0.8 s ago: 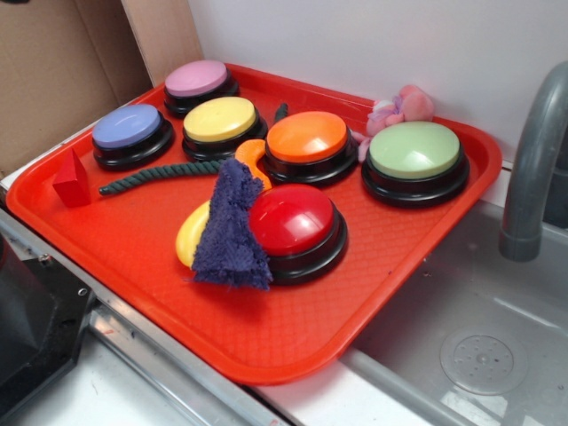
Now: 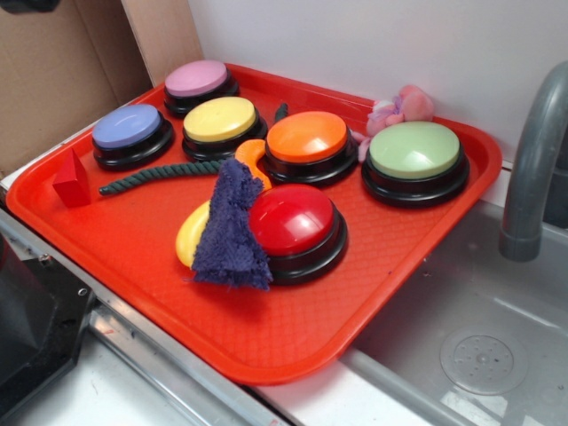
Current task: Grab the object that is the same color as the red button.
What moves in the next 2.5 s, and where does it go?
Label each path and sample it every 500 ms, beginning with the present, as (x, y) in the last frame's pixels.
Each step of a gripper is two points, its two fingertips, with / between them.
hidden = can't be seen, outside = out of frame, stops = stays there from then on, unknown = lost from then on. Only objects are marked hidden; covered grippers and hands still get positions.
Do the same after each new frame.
robot's right gripper: outside/(40, 4) (6, 47)/(71, 40) (13, 111)/(77, 103) (37, 162)/(98, 153) (53, 188)/(111, 180) (66, 179)/(100, 173)

